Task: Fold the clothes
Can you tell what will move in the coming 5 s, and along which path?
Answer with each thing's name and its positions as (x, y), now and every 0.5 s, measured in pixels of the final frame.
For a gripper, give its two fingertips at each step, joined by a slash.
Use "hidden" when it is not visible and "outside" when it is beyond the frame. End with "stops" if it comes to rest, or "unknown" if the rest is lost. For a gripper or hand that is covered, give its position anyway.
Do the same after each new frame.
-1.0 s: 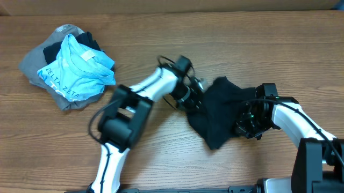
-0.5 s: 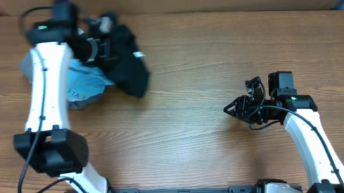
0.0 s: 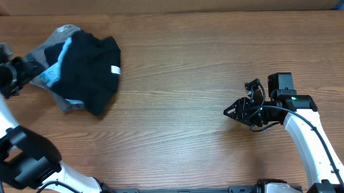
folded black garment: (89, 71) (126, 84) (144, 90) stops
light blue Delta Zeta shirt: (78, 72) (85, 79) stops
robot's left gripper: (23, 88)/(43, 70) (31, 76)/(48, 58) (60, 58)/(88, 52) (28, 94)/(70, 84) (4, 147)/(57, 132) stops
robot's right gripper: (224, 113)/(229, 115) (225, 113)/(230, 115) (225, 114)/(231, 116) (249, 82)/(276, 79) (254, 96)/(284, 90) (250, 109)/(278, 105) (254, 96)/(286, 85) (240, 118)/(270, 104) (227, 122)/(252, 108) stops

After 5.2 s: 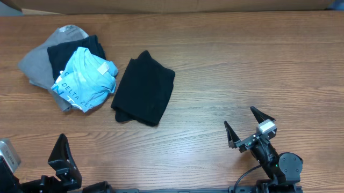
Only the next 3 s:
robot's left gripper: (6, 148)/(58, 133) (29, 100)/(73, 92) (81, 111)/(111, 109) (94, 116)/(121, 116) stops

